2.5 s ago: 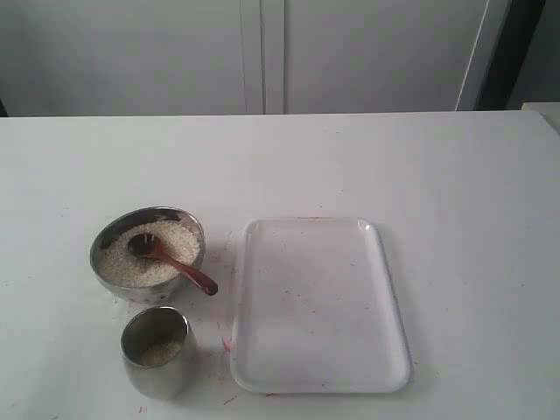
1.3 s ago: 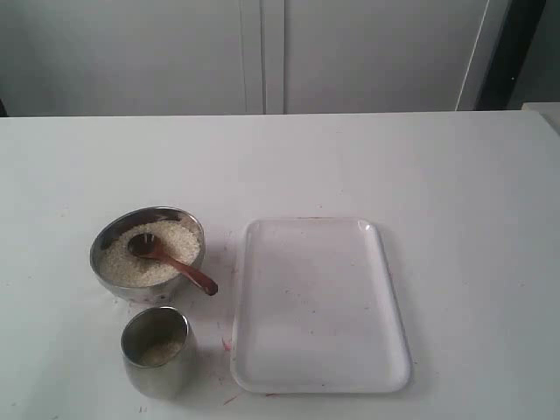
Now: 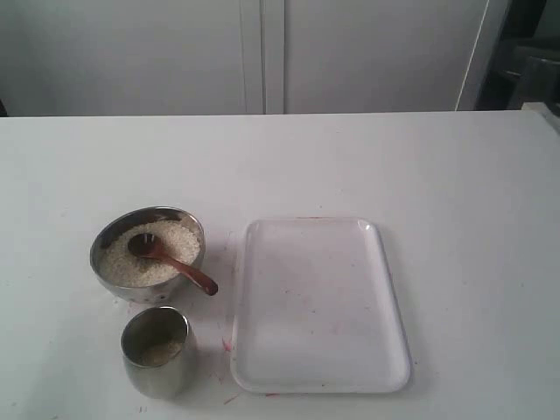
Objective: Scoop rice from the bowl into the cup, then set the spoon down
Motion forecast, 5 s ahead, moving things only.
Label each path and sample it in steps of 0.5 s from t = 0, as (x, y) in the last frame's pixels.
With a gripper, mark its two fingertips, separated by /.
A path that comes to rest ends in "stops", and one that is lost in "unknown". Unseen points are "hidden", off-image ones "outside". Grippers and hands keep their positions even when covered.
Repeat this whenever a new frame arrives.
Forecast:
robot's right gripper: (495, 49)/(496, 49) (477, 45)/(477, 45) (432, 65)/(433, 65) (330, 222)/(331, 222) (262, 246)/(262, 246) (215, 241)/(215, 241) (210, 261)/(210, 261) (208, 252)/(208, 252) (206, 263)/(226, 249) (165, 279)/(201, 253) (158, 282)/(192, 257)

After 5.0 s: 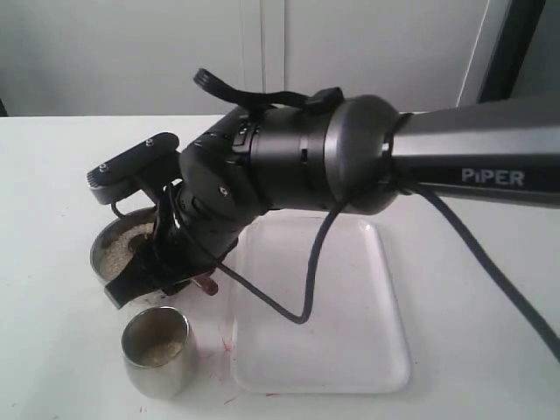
brown wooden spoon: (171, 262) (171, 262) (171, 262) (171, 262) (171, 262) (170, 262) (168, 258) (171, 235) (174, 211) hidden hidden
robot's right gripper: (158, 282)/(192, 257) (179, 298)/(211, 273) (172, 291)/(200, 269) (177, 304)/(204, 283) (169, 298)/(196, 276) (170, 297)/(195, 277) (173, 282)/(186, 272) (209, 246)/(221, 235) (214, 228)/(225, 211) (234, 236)/(237, 220) (213, 233)/(215, 217)

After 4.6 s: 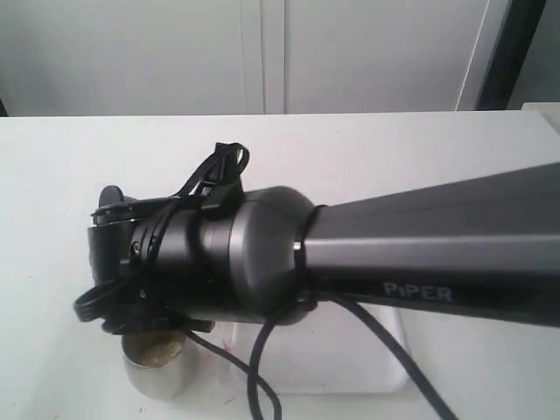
brown wooden spoon: hidden hidden hidden hidden hidden hidden (180, 270) (170, 264) (158, 251) (154, 236) (189, 224)
robot's right gripper: (231, 236)/(234, 220) (223, 232)/(224, 217) (220, 234)/(221, 219) (222, 243)/(222, 228) (220, 254)/(221, 239) (203, 269)/(207, 253) (201, 285)/(209, 271) (200, 280)/(209, 267) (184, 269)/(194, 257) (177, 252)/(187, 240) (233, 259)/(243, 245)

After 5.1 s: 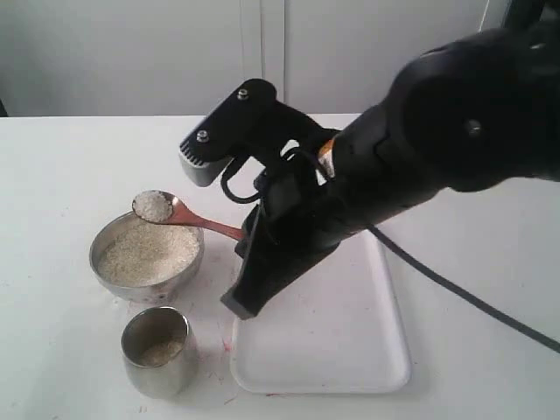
brown wooden spoon: (198, 221) (241, 251) (258, 300) (230, 322) (207, 326) (207, 330) hidden hidden hidden hidden hidden
robot's right gripper: (244, 258)/(255, 243) (298, 297)/(309, 279) (330, 349)/(341, 328) (273, 383)/(285, 362) (258, 367)/(269, 347) (249, 364)/(259, 344) (258, 364)/(266, 342) (263, 359)/(271, 338) (255, 366)/(263, 344) (257, 366)/(264, 343) (262, 347)/(268, 325)

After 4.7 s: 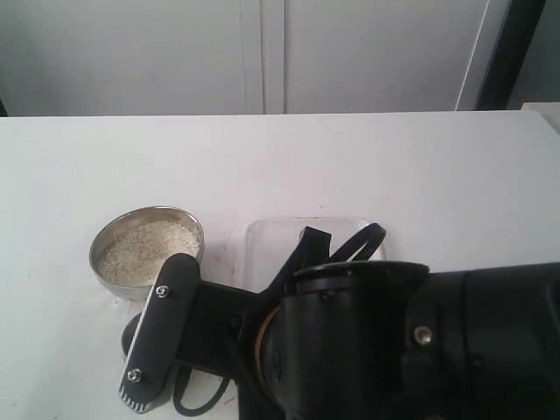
brown wooden spoon: hidden hidden hidden (213, 325) (210, 324) (210, 318) (205, 312) (208, 310) (269, 259) (349, 214) (356, 224)
robot's right gripper: (262, 357)/(268, 334) (262, 345)/(267, 323) (264, 341)/(268, 318) (267, 347)/(269, 324) (256, 339)/(257, 317) (265, 334)/(265, 311) (259, 326)/(258, 304) (259, 329)/(258, 306) (290, 300)/(298, 278) (406, 248)/(427, 235) (366, 285)/(388, 282)

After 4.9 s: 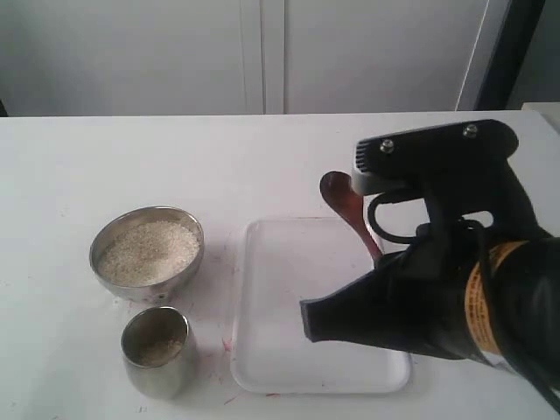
brown wooden spoon: (359, 226) (345, 219) (326, 261) hidden hidden hidden hidden hidden hidden hidden (311, 296)
robot's right gripper: (374, 287)/(396, 283) (348, 275)/(369, 274) (319, 294)/(336, 293) (314, 315)/(329, 313) (302, 315)/(317, 314) (307, 311)/(322, 309) (306, 311)/(321, 310) (306, 311)/(321, 310) (300, 312)/(327, 309) (299, 312)/(327, 309) (285, 235)/(315, 232)

